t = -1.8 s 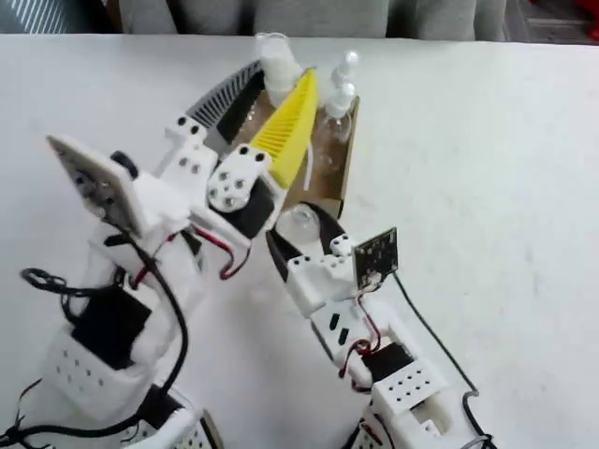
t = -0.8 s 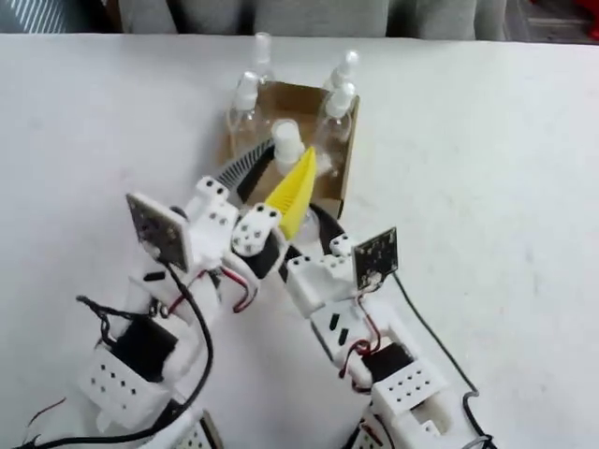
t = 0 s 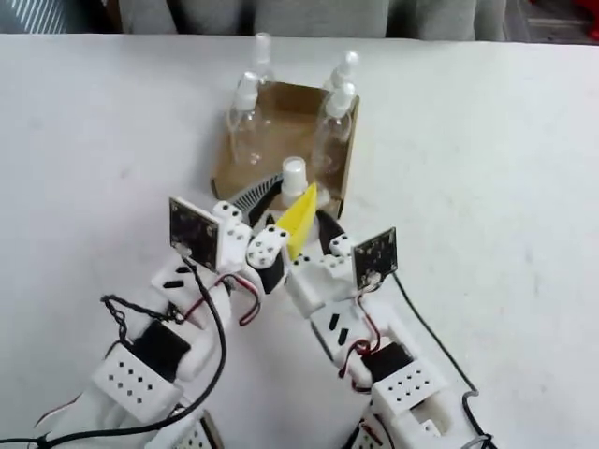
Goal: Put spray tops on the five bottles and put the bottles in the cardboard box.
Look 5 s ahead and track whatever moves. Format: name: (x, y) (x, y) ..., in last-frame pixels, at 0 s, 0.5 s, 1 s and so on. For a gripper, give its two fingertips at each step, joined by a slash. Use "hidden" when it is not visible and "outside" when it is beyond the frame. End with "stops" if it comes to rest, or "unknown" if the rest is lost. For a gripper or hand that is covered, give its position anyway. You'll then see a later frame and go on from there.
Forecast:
white spray top: (294, 184) (294, 184) (296, 196) (300, 205) (311, 200) (322, 195) (334, 172) (349, 123) (340, 102) (339, 110) (338, 121)
clear plastic bottle: (300, 233) (300, 233) (300, 237) (302, 238) (312, 233) (321, 228) (331, 205) (342, 153) (333, 133) (333, 144) (332, 154)
left gripper: (284, 174)/(314, 182) (284, 174)/(314, 183) (289, 175)/(327, 190) (286, 178)/(328, 196) (253, 189)/(280, 201) (219, 199)/(233, 205) (196, 210)/(202, 211) (189, 220)/(194, 221) stops
right gripper: (270, 215)/(313, 208) (270, 215)/(313, 208) (270, 217)/(315, 212) (273, 217)/(318, 214) (284, 211)/(327, 207) (295, 205)/(336, 200) (305, 181)/(348, 177) (315, 130)/(365, 129) (308, 109)/(351, 109) (310, 121)/(349, 122) (311, 131)/(349, 132)

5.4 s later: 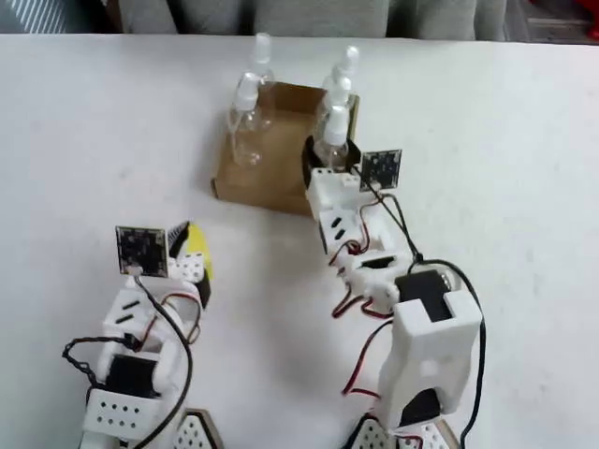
left gripper: (188, 221)/(194, 222) (188, 221)/(194, 222) (188, 221)/(193, 222) (187, 221)/(192, 222) (186, 221)/(191, 222) (186, 221)/(191, 222) (186, 221)/(191, 222) (186, 221)/(191, 222) (186, 230)/(191, 231) (186, 240)/(191, 241) (184, 256)/(190, 257)
right gripper: (310, 137)/(347, 138) (310, 137)/(350, 136) (310, 137)/(353, 135) (310, 138)/(357, 138) (310, 140)/(360, 142) (310, 132)/(363, 134) (312, 114)/(369, 120) (327, 77)/(388, 77) (372, 120)/(405, 121) (409, 165)/(418, 166) (407, 207)/(416, 208)

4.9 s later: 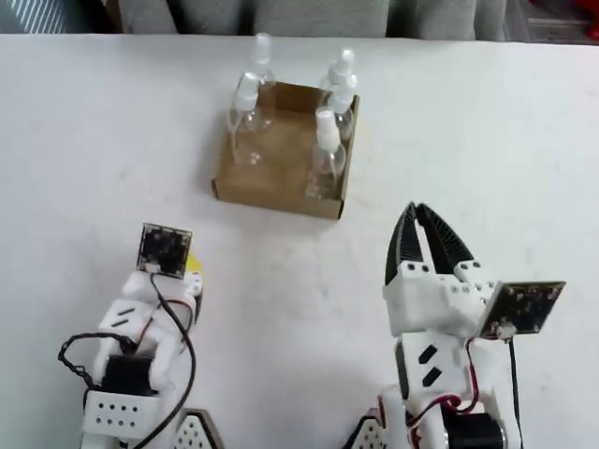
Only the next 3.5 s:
left gripper: (183, 252)/(189, 253) (187, 273)/(194, 274) (185, 296)/(191, 297) (185, 298)/(191, 300) (182, 298)/(188, 300) (181, 301)/(187, 303) (180, 305)/(186, 307) (180, 309)/(185, 311)
right gripper: (412, 202)/(420, 203) (388, 228)/(397, 230) (375, 276)/(384, 278) (372, 302)/(380, 304) stops

